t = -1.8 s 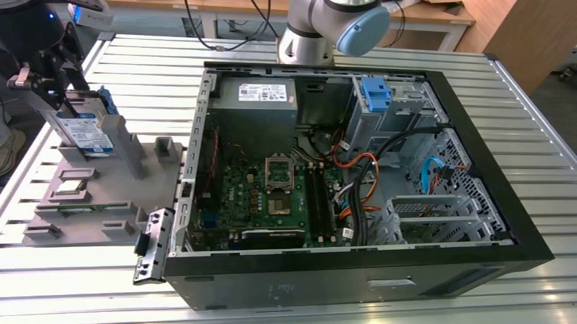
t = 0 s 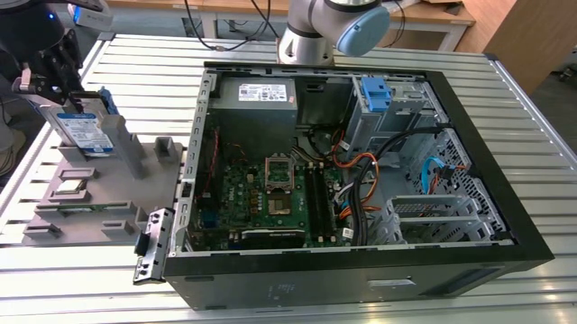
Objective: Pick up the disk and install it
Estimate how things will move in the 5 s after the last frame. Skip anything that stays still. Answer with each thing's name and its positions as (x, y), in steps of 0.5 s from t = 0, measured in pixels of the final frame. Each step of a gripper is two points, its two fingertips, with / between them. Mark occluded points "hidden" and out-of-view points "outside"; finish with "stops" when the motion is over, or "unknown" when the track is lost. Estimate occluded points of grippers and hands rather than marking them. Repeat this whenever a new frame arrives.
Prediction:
hard drive in blue caddy: (84, 127) (83, 126) (83, 125) (82, 124) (81, 122) (80, 120) (79, 117) (78, 115) (76, 111) (74, 107) (73, 106)
gripper: (82, 104)/(76, 116) (81, 104)/(76, 116) (80, 102)/(75, 114) (80, 102)/(74, 114) (80, 102)/(74, 114) (79, 100)/(73, 112) (77, 97)/(71, 109) (75, 93)/(69, 105) (71, 88)/(66, 100) (68, 82)/(62, 94) (64, 75)/(57, 87)

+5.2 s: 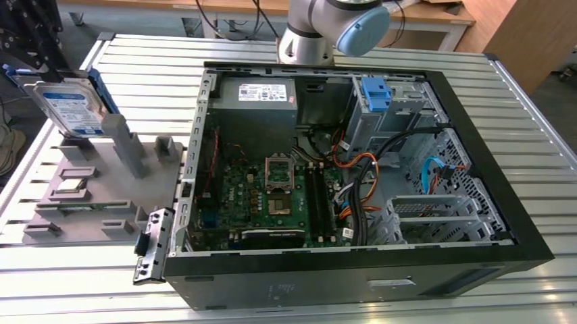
gripper: (63, 73)/(56, 86) (63, 73)/(56, 86) (62, 73)/(56, 86) (63, 74)/(56, 86) (64, 76)/(58, 88) (66, 79)/(59, 91) (68, 82)/(61, 94) (69, 85)/(63, 97) stops

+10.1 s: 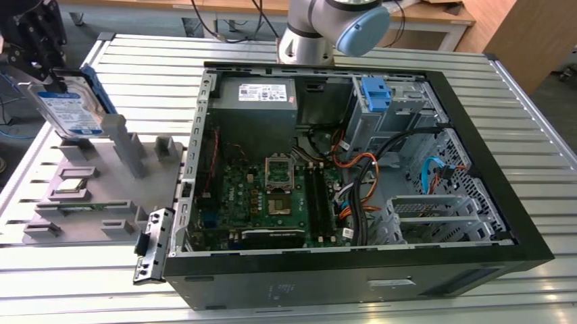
hard drive in blue caddy: (70, 105) (70, 106) (69, 106) (69, 106) (69, 106) (69, 105) (68, 102) (66, 100) (64, 96) (61, 91) (59, 88)
gripper: (66, 85)/(59, 96) (65, 85)/(59, 97) (65, 86)/(59, 98) (65, 86)/(59, 98) (65, 86)/(59, 98) (65, 86)/(59, 98) (64, 85)/(58, 97) (62, 80)/(55, 92) (59, 75)/(52, 87) (55, 70)/(48, 82) (50, 62)/(43, 74)

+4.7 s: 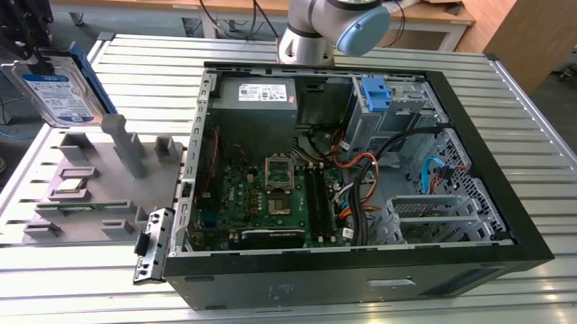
hard drive in blue caddy: (60, 89) (59, 86) (57, 84) (55, 81) (52, 77) (50, 73) (47, 68) (44, 64) (42, 61) (40, 58) (38, 55)
gripper: (53, 67)/(46, 79) (50, 61)/(42, 73) (49, 61)/(42, 73) (48, 59)/(41, 71) (45, 54)/(37, 66) (42, 48)/(34, 60) (38, 43)/(30, 55) (34, 37)/(26, 49) (30, 30)/(22, 42) (27, 26)/(19, 38) (28, 26)/(19, 38)

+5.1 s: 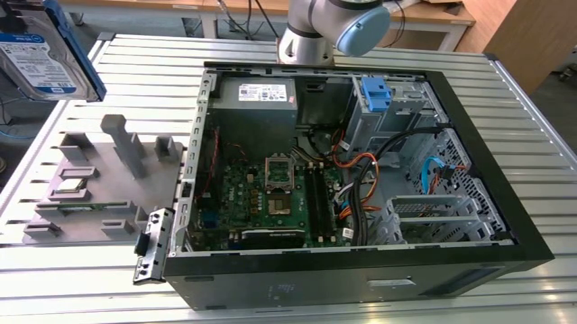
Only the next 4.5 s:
hard drive in blue caddy: (38, 54) (37, 54) (36, 52) (33, 48) (31, 41) (27, 34) (23, 28) (19, 21) (17, 18) (15, 15)
gripper: (28, 26)/(19, 38) (26, 25)/(17, 37) (26, 25)/(17, 37) (22, 19)/(13, 31) (18, 12)/(8, 24) (13, 4)/(3, 16) outside outside outside outside

